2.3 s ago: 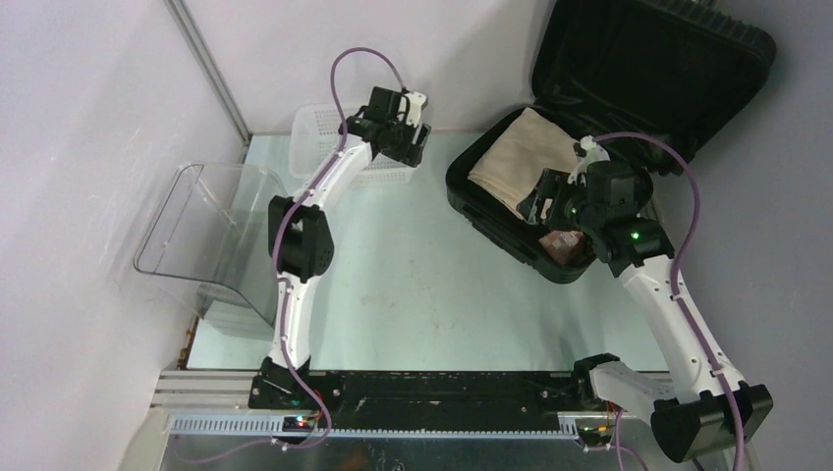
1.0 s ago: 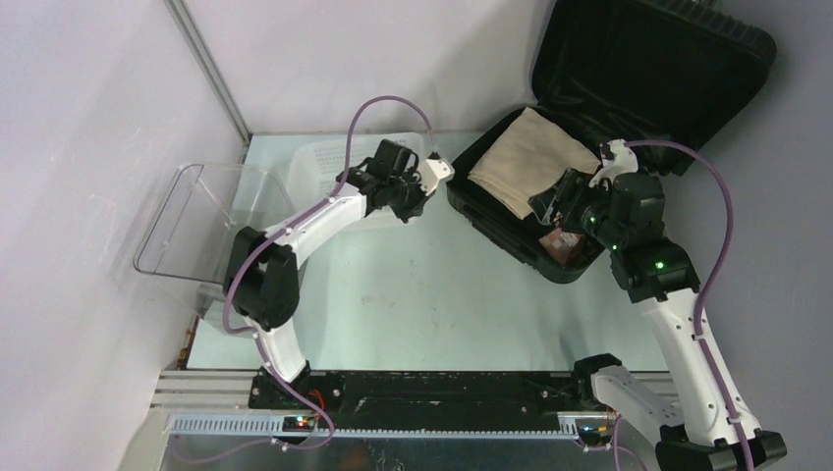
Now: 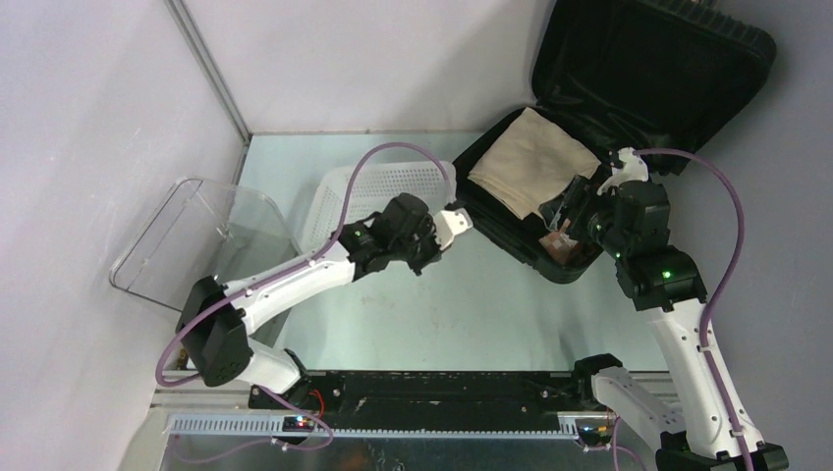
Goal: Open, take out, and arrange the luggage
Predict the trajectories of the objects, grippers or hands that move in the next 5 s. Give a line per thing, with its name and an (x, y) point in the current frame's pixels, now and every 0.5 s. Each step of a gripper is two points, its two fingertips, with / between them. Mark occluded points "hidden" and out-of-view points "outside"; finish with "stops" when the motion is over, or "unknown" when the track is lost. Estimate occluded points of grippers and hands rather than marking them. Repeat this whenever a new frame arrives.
white perforated plastic basket: (379, 215) (393, 234) (408, 251) (411, 256) stops
left gripper: (415, 273)/(422, 272) (434, 295)/(440, 292) (450, 318)/(457, 316) (465, 293)/(479, 288) (468, 241)/(489, 238) (445, 188)/(466, 191) (427, 230)/(445, 233) (447, 284)/(467, 285) (478, 307)/(500, 307) (481, 307)/(503, 305) (471, 308)/(491, 305)
right gripper: (541, 210)/(557, 232) (541, 210)/(557, 232) (541, 210)/(557, 232) (541, 213)/(557, 234) (541, 216)/(557, 237) (544, 214)/(561, 234) (547, 205)/(566, 224) (537, 201)/(554, 220) (525, 196)/(539, 219) stops

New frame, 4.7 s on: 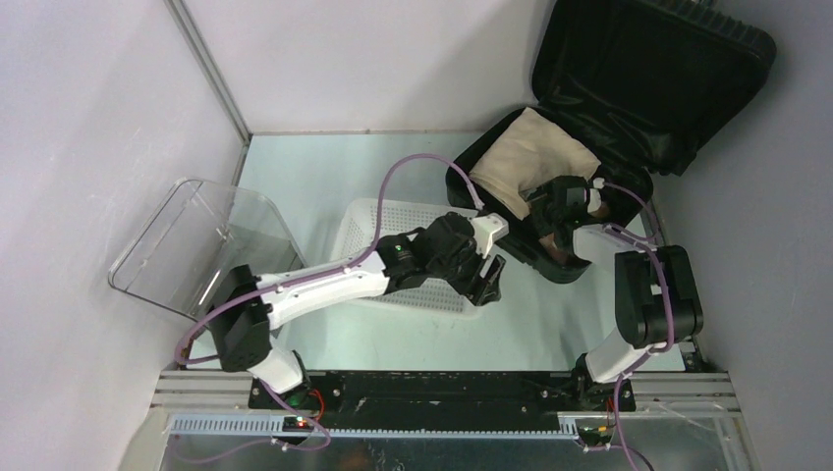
white perforated plastic basket: (413, 256) (413, 256) (413, 256) (421, 266) stops
folded beige cloth: (532, 161) (532, 161) (532, 160) (540, 162) (555, 173) (558, 176) (558, 176) (558, 176) (557, 173) (540, 176) (501, 197)
left gripper: (475, 303)/(496, 299) (468, 313)/(486, 310) (473, 316)/(492, 315) (497, 299)/(517, 297) (492, 231)/(508, 226) (486, 190)/(505, 187) (495, 185)/(516, 180) (503, 188)/(524, 183) (509, 184)/(522, 180) (498, 180)/(507, 176) (457, 202)/(466, 200)
right gripper: (523, 195)/(536, 219) (523, 192)/(533, 215) (526, 194)/(532, 210) (540, 191)/(544, 202) (564, 205)/(568, 214) (570, 209)/(574, 218) (569, 207)/(573, 216) (569, 206)/(573, 215) (570, 203)/(574, 212) (558, 201)/(562, 210) (523, 215)/(529, 223)

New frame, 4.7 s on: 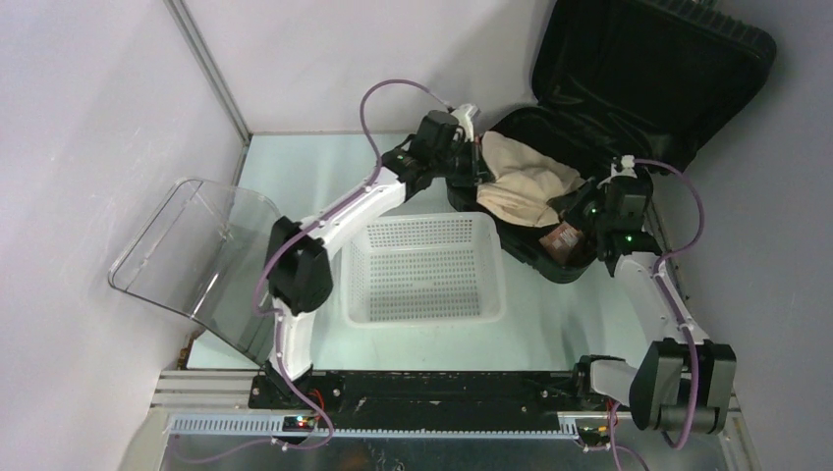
folded beige cloth: (526, 181) (478, 211) (442, 238) (421, 256) (418, 261) (415, 266) stops
left gripper: (484, 181)/(493, 178) (431, 222)/(441, 219) (396, 263)/(405, 260) (376, 291)/(384, 287) (373, 296)/(382, 292) (370, 302)/(379, 298) (379, 292)/(389, 288) (389, 281)/(400, 279) (394, 262)/(410, 260) (388, 229)/(413, 228) (370, 233)/(395, 232)
right gripper: (547, 202)/(552, 210) (501, 227)/(508, 235) (466, 258)/(472, 265) (444, 280)/(451, 287) (442, 288)/(449, 295) (440, 295)/(448, 303) (446, 290)/(453, 299) (452, 284)/(458, 294) (460, 270)/(470, 283) (481, 240)/(500, 258) (549, 215)/(568, 231)

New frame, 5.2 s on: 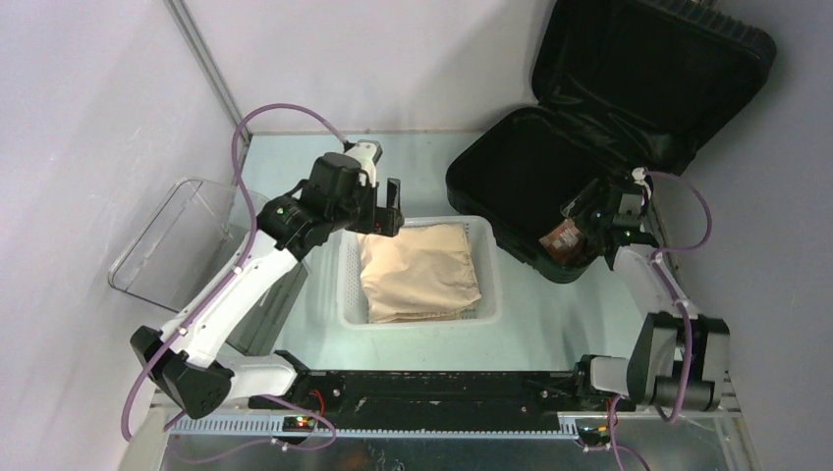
left gripper: (374, 234)/(398, 233) (406, 205)/(430, 204) (435, 181)/(458, 181) (446, 179)/(469, 179) (452, 174)/(475, 172) (468, 162)/(491, 158) (478, 165)/(500, 161) (480, 172)/(503, 168) (482, 176)/(504, 172) (480, 179)/(502, 176) (480, 183)/(502, 180)
right gripper: (562, 212)/(581, 226) (559, 198)/(578, 216) (557, 187)/(576, 207) (554, 186)/(574, 205) (552, 185)/(571, 204) (554, 186)/(569, 201) (557, 185)/(569, 199) (561, 186)/(573, 197) (566, 187)/(575, 196) stops

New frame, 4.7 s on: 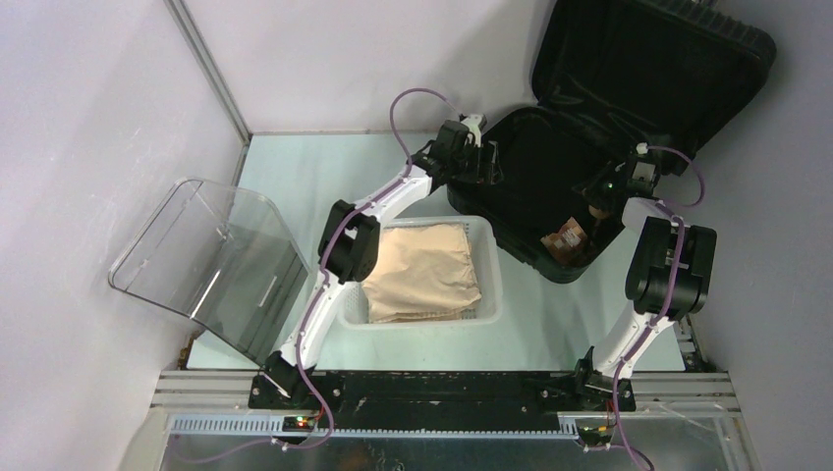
left gripper: (479, 182)/(501, 180) (481, 183)/(501, 181) (486, 180)/(497, 178) (487, 166)/(497, 162) (480, 163)/(489, 160) (481, 164)/(490, 161) (481, 165)/(490, 162) (482, 164)/(492, 162) (485, 162)/(495, 159) (488, 160)/(498, 156) (487, 170)/(498, 166)
right gripper: (573, 189)/(581, 196) (573, 188)/(581, 196) (578, 182)/(587, 193) (590, 163)/(604, 180) (584, 161)/(599, 176) (582, 159)/(596, 173) (579, 156)/(592, 169) (578, 153)/(590, 165) (580, 148)/(590, 159) (582, 144)/(590, 154) (592, 160)/(600, 171)

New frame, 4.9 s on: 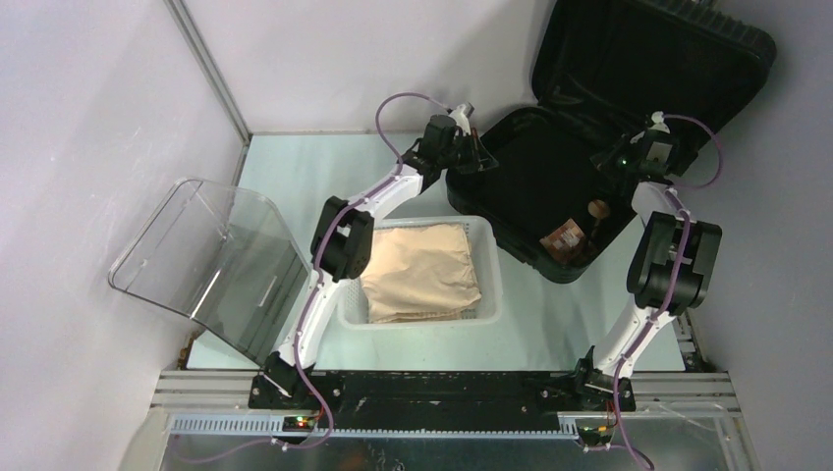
left gripper: (488, 169)/(497, 165) (483, 173)/(501, 168) (486, 185)/(506, 180) (494, 194)/(515, 180) (498, 194)/(513, 185) (498, 185)/(509, 177) (499, 187)/(509, 179) (498, 182)/(509, 174) (496, 172)/(506, 165) (493, 162)/(503, 156) (489, 162)/(497, 156)
right gripper: (591, 159)/(599, 169) (599, 170)/(608, 182) (608, 180)/(617, 191) (608, 180)/(617, 191) (609, 180)/(617, 191) (608, 178)/(616, 189) (609, 179)/(617, 189) (609, 178)/(618, 188) (608, 174)/(621, 188) (608, 171)/(623, 187) (594, 157)/(612, 171)

